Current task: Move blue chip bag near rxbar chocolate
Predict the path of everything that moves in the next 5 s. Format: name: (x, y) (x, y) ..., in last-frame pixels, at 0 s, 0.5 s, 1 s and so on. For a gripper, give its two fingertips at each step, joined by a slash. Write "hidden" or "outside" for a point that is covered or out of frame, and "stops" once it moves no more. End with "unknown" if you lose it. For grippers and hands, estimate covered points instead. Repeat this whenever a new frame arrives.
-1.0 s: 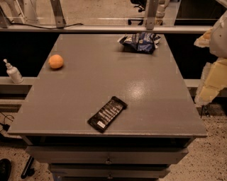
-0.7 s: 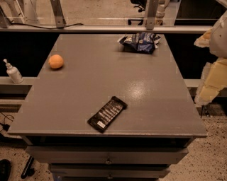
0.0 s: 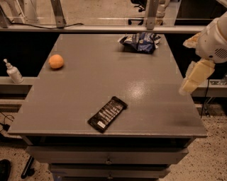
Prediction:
blue chip bag: (140, 43) (140, 43) (140, 43) (140, 43) (140, 42) (142, 41) (144, 40) (144, 39) (141, 44) (132, 57) (122, 73)
robot gripper with yellow fingers: (183, 92)/(184, 44) (163, 78)/(170, 38) (150, 67)/(161, 33) (143, 57)/(155, 31) (143, 49)/(150, 33) (146, 44)/(151, 33) (150, 38)/(152, 33) (152, 36)/(154, 31) (150, 41)/(152, 34) (143, 53)/(145, 46) (133, 68)/(136, 60)

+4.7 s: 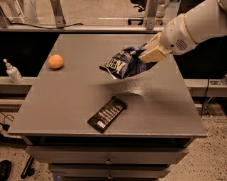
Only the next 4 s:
blue chip bag: (128, 62) (118, 78) (110, 89) (106, 89) (103, 89) stops
robot gripper with yellow fingers: (139, 58)/(142, 49) (130, 73)/(132, 65) (121, 83)/(124, 75) (116, 85)/(119, 77) (113, 85)/(117, 77) (113, 89)/(117, 74) (115, 100)/(122, 66) (132, 94)/(139, 54) (157, 85)/(155, 46)

